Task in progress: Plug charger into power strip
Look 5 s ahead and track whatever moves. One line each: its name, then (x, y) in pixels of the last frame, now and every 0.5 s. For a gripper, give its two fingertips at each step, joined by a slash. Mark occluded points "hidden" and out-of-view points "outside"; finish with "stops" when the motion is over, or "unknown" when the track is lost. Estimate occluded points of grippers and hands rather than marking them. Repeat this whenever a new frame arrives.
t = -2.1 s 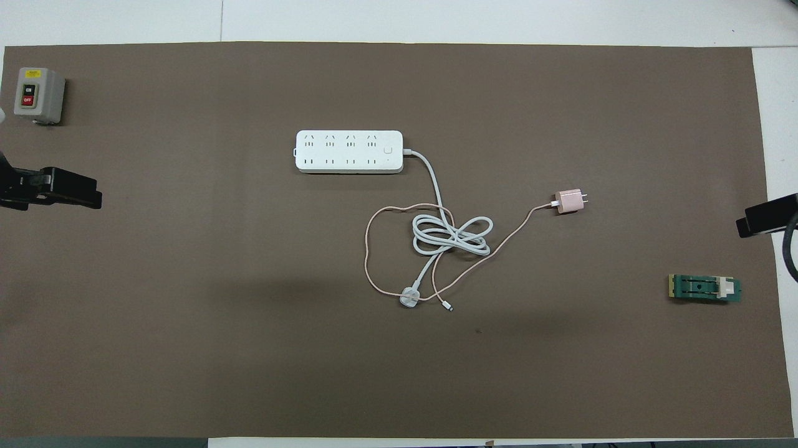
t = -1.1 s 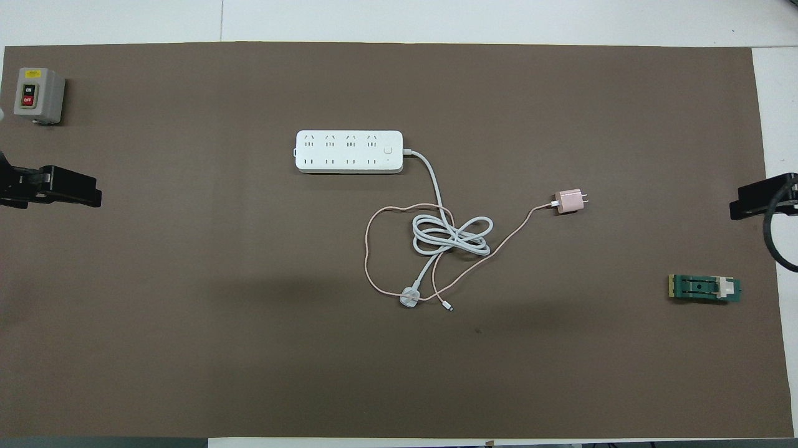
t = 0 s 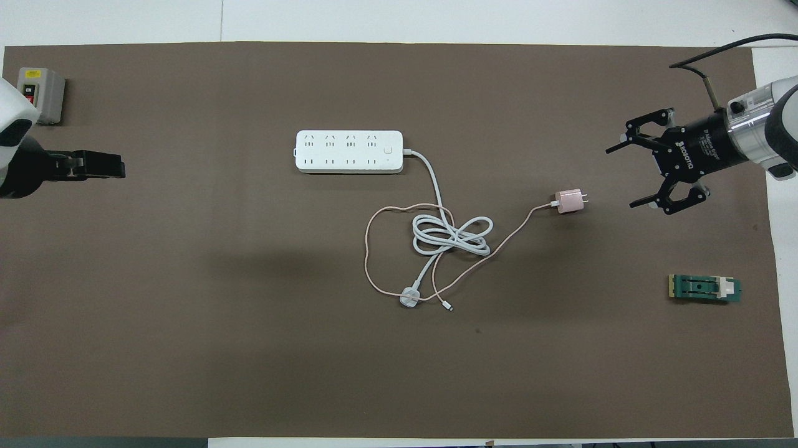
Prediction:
pink charger with cable: (570, 200) (570, 200) (570, 200) (570, 200) (570, 200) (568, 198) (560, 190) (533, 171) (483, 154) (419, 149) (378, 156)
robot's left gripper: (118, 170)/(54, 174) (157, 185)/(102, 195) (187, 193)/(147, 205) (226, 182)/(207, 202) (270, 164)/(270, 185) (304, 167)/(313, 187) (333, 165)/(343, 182) (342, 158)/(352, 174) (350, 154)/(357, 171) (349, 148)/(356, 166) (348, 145)/(355, 163)
robot's right gripper: (631, 201)/(609, 152) (601, 207)/(588, 163) (583, 216)/(571, 174) (578, 217)/(566, 175) (574, 221)/(562, 180) (566, 208)/(560, 186) (563, 203)/(559, 182) (537, 183)/(532, 161) (484, 166)/(480, 140) (415, 165)/(412, 137) (382, 171)/(380, 142)

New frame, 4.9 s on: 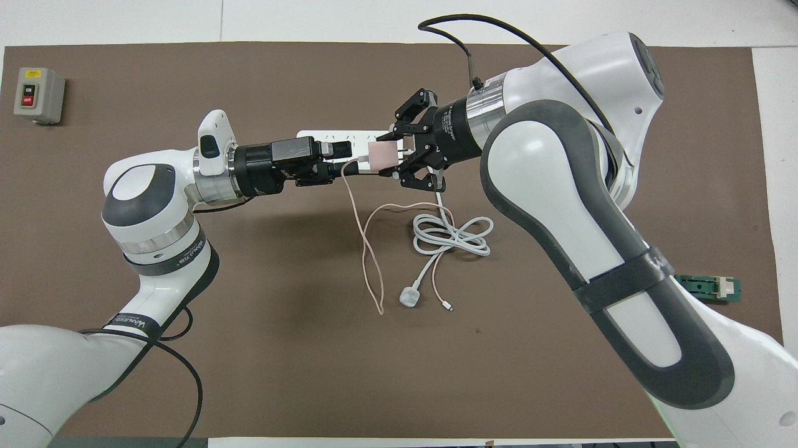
pink charger with cable: (383, 154) (363, 160) stops
robot's right gripper: (384, 171)/(382, 143) (365, 177)/(362, 149) stops

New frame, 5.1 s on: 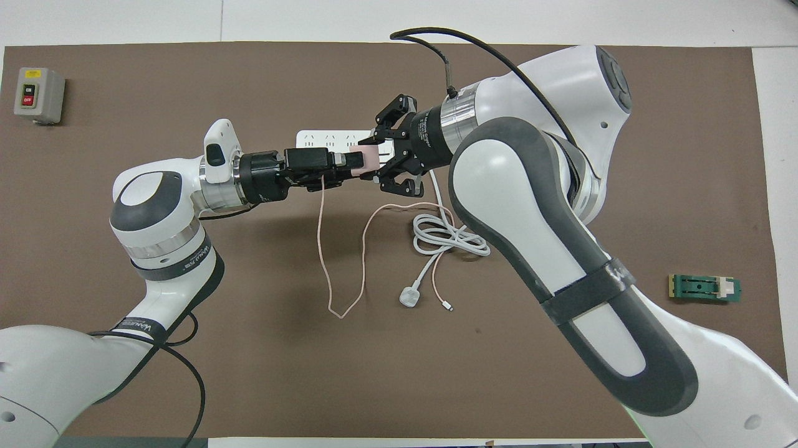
pink charger with cable: (364, 159) (364, 158) (365, 158) (348, 149) (292, 136) (234, 164) (204, 182) (195, 192) (214, 179) (280, 162) (293, 145)
robot's left gripper: (360, 156)/(363, 166) (360, 157)/(362, 162) (360, 156)/(362, 161) (342, 143)/(344, 148) (290, 132)/(287, 139) (231, 165)/(219, 170) (198, 177)/(183, 186) (192, 186)/(182, 203) (220, 174)/(219, 193) (277, 154)/(278, 171) (288, 132)/(290, 148)
robot's right gripper: (366, 174)/(364, 146) (366, 174)/(364, 146) (368, 180)/(369, 124) (395, 158)/(399, 101) (463, 151)/(460, 88) (567, 161)/(531, 110) (674, 139)/(614, 127) (759, 168)/(694, 169) outside/(730, 206) stops

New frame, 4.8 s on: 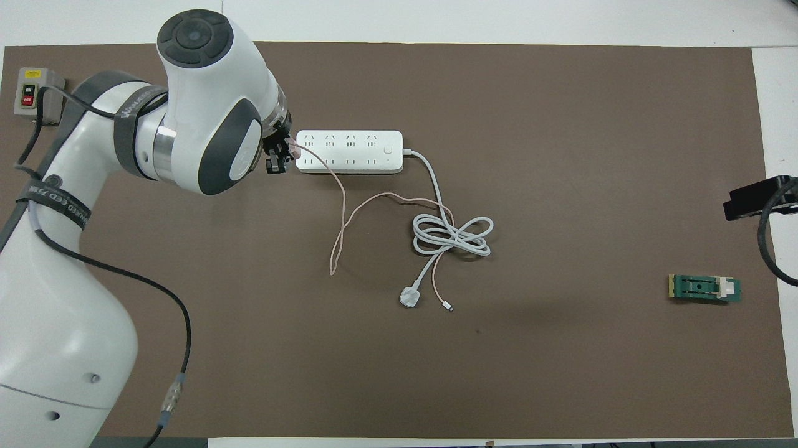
pink charger with cable: (292, 149) (295, 141) (300, 138) (311, 151) (308, 153) stops
robot's left gripper: (286, 139)/(287, 155) (289, 129)/(291, 144) (294, 129)/(296, 144) (308, 143)/(310, 157) (305, 144)/(306, 159) stops

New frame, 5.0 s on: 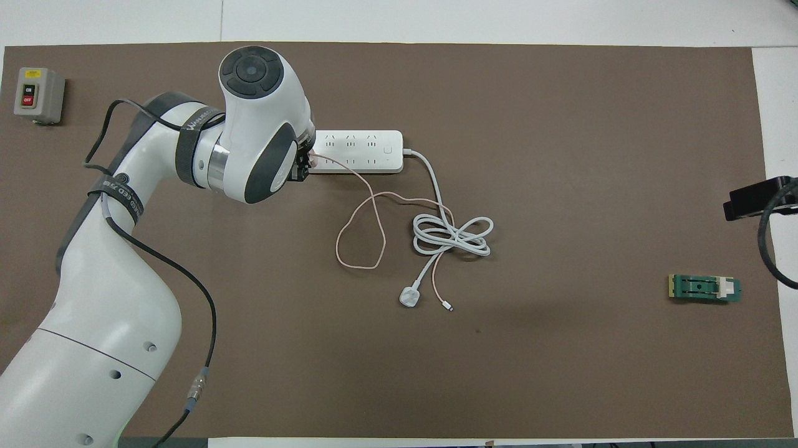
robot's left gripper: (306, 149)/(305, 164) (306, 151)/(306, 166) (306, 152)/(306, 166) (306, 151)/(306, 165) (307, 151)/(306, 166) (297, 145)/(296, 170) (259, 116)/(254, 168) (174, 125)/(139, 177) (49, 162)/outside (31, 184)/outside (64, 190)/outside

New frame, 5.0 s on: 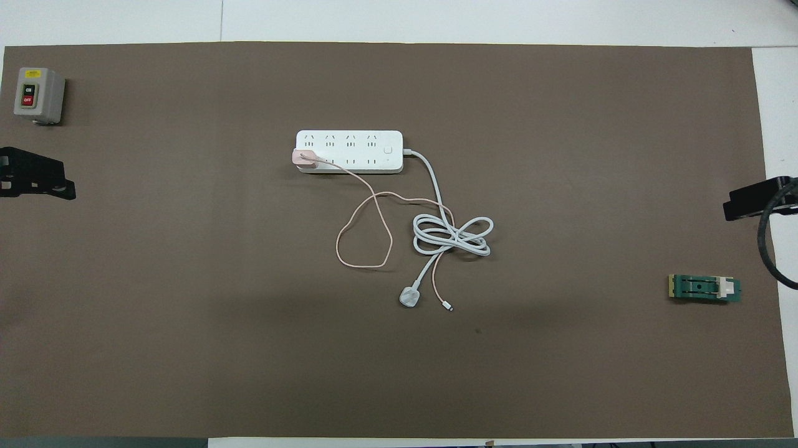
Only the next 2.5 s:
robot's left gripper: (64, 191)/outside (77, 205)/(3, 218) (78, 201)/(4, 210) stops

